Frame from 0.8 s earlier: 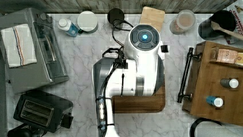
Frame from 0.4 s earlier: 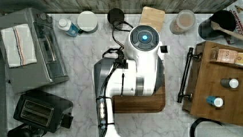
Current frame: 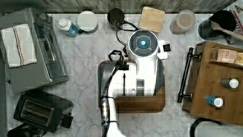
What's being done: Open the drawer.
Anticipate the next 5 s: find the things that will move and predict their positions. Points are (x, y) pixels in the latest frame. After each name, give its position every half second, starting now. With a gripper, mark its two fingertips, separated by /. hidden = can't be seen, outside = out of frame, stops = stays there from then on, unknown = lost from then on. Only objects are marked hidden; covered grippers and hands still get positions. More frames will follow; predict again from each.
wooden drawer with black handle: (216, 81) (216, 81) (216, 81) (216, 81) (216, 81) (216, 81) (216, 81) (216, 81) (216, 81) (213, 80) (207, 79)
gripper: (146, 66)/(131, 55) (160, 68)/(143, 60) (185, 65)/(168, 57) (194, 68)/(178, 62) (198, 68)/(180, 65) (196, 68)/(179, 64) (193, 71)/(177, 65) (189, 78)/(174, 72) (189, 79)/(174, 74) (185, 82)/(170, 76) (178, 79)/(163, 75)

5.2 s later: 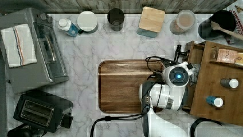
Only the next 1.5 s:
wooden drawer with black handle: (204, 78) (194, 76) (182, 73) (180, 73)
gripper: (175, 79)/(160, 74) (165, 77)/(150, 72) (152, 73)/(138, 68) (150, 73)/(136, 69)

